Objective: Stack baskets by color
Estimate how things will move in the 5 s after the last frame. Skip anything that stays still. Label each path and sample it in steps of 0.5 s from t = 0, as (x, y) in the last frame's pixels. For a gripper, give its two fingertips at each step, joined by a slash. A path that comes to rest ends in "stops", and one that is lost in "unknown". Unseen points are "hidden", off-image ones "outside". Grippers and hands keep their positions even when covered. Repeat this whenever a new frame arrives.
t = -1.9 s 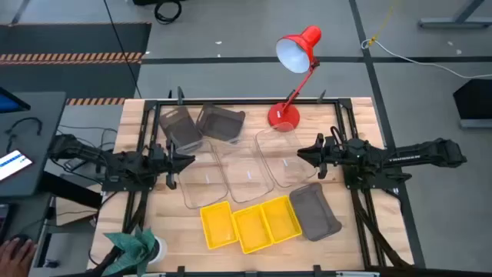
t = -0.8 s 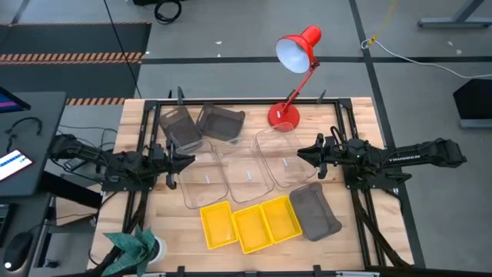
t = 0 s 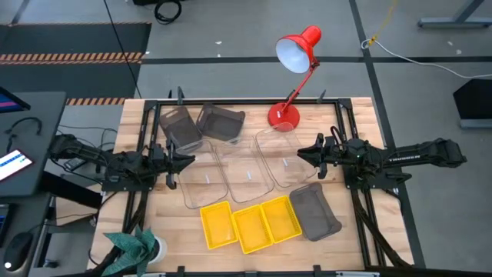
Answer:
robot's right gripper: (297, 153)/(297, 150) (301, 145)/(300, 142) (297, 148)/(297, 145) (287, 165)/(287, 162) (290, 198)/(289, 194) (282, 220)/(280, 216) (270, 238)/(268, 234) (262, 248)/(259, 240) (280, 246)/(277, 237) (285, 243)/(283, 233) (285, 241)/(283, 233)

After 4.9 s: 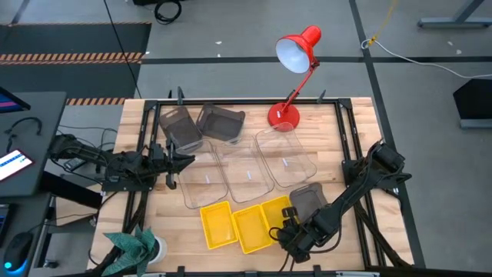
yellow basket: (281, 219) (281, 219) (282, 220) (272, 222) (259, 228) stops
robot's right gripper: (285, 242)/(282, 233) (285, 239)/(285, 238) (286, 239)/(286, 239) (282, 242)/(282, 242) (264, 253)/(264, 253) (256, 253)/(256, 253) (259, 247)/(259, 247) (262, 248)/(262, 246) (264, 251)/(261, 242) (239, 248)/(236, 238) (219, 256)/(217, 244)

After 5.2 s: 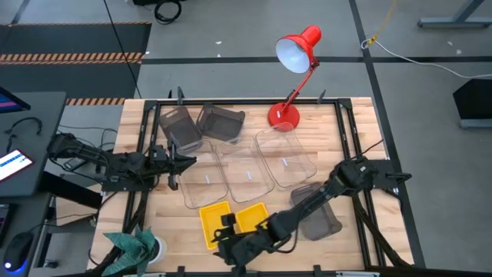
yellow basket: (218, 225) (218, 225) (218, 225) (218, 225) (218, 225) (218, 226) (227, 230) (244, 229) (255, 228) stops
robot's right gripper: (214, 253)/(212, 241) (211, 252)/(210, 241) (218, 249)/(216, 235) (223, 249)/(221, 236) (224, 245)/(223, 240) (225, 246)/(225, 246) (233, 254)/(233, 253) (256, 247)/(256, 247) (262, 248)/(262, 247) (263, 250)/(262, 246) (261, 249)/(260, 242)

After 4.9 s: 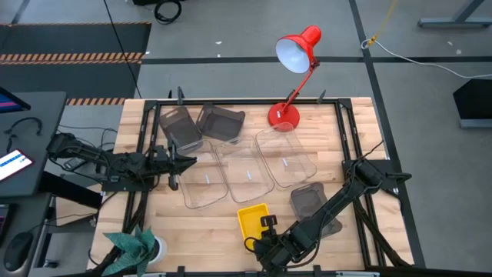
robot's left gripper: (197, 160)/(197, 161) (197, 159)/(197, 161) (197, 159)/(197, 161) (196, 157)/(196, 158) (202, 174)/(201, 176) (200, 194)/(200, 199) (199, 196)/(200, 200) (198, 193)/(198, 198) (193, 192)/(193, 195) (189, 193)/(189, 196) (189, 188)/(189, 190)
robot's right gripper: (262, 250)/(261, 242) (258, 242)/(257, 235) (269, 228)/(268, 220) (278, 210)/(277, 203) (290, 190)/(289, 183) (293, 175)/(293, 169) (290, 165)/(291, 159) (288, 165)/(289, 159) (286, 150)/(289, 144) (288, 144)/(291, 138) (285, 134)/(288, 128)

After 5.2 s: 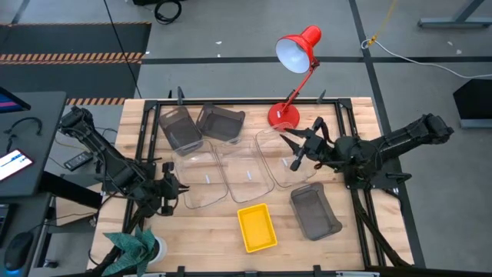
clear plastic basket: (201, 174) (201, 174) (201, 174) (201, 174) (201, 174) (201, 174) (201, 174) (200, 174) (198, 174) (198, 172) (206, 157)
robot's left gripper: (189, 189)/(189, 190) (193, 193)/(193, 199) (192, 192)/(193, 201) (194, 187)/(196, 197) (197, 189)/(199, 199) (203, 192)/(205, 202) (206, 195)/(209, 205) (208, 200)/(210, 210) (209, 201)/(210, 204) (205, 207)/(205, 208) (221, 191)/(221, 191)
robot's right gripper: (280, 134)/(283, 129) (277, 140)/(280, 134) (277, 140)/(279, 134) (275, 144)/(277, 139) (274, 145)/(277, 140) (274, 149)/(277, 143) (276, 157)/(278, 150) (276, 161)/(278, 155) (276, 169)/(277, 163) (284, 177)/(285, 171) (291, 186)/(292, 180)

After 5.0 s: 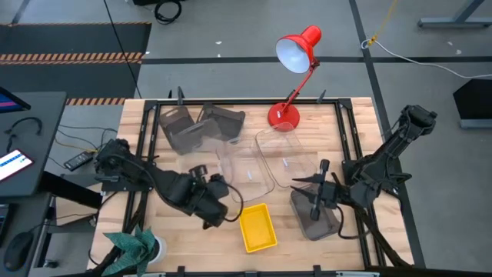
clear plastic basket: (204, 158) (238, 153) (240, 160) (239, 166) stops
clear plastic basket: (286, 155) (286, 155) (286, 155) (286, 155) (286, 155) (286, 155) (286, 155) (286, 155) (285, 154) (281, 150) (275, 144)
robot's left gripper: (218, 192)/(218, 193) (250, 186)/(250, 186) (248, 192)/(248, 192) (245, 190)/(247, 197) (240, 180)/(241, 187) (268, 176)/(269, 181) (270, 181)/(271, 187) (258, 185)/(258, 191) (250, 188)/(251, 194) (247, 192)/(248, 198) (234, 180)/(235, 186)
robot's right gripper: (291, 186)/(292, 179) (297, 174)/(299, 168) (307, 170)/(308, 165) (304, 182)/(304, 177) (305, 190)/(305, 184) (304, 188)/(304, 183) (307, 187)/(307, 180) (301, 184)/(299, 177) (299, 182)/(297, 177) (298, 178)/(298, 178) (293, 170)/(293, 170)

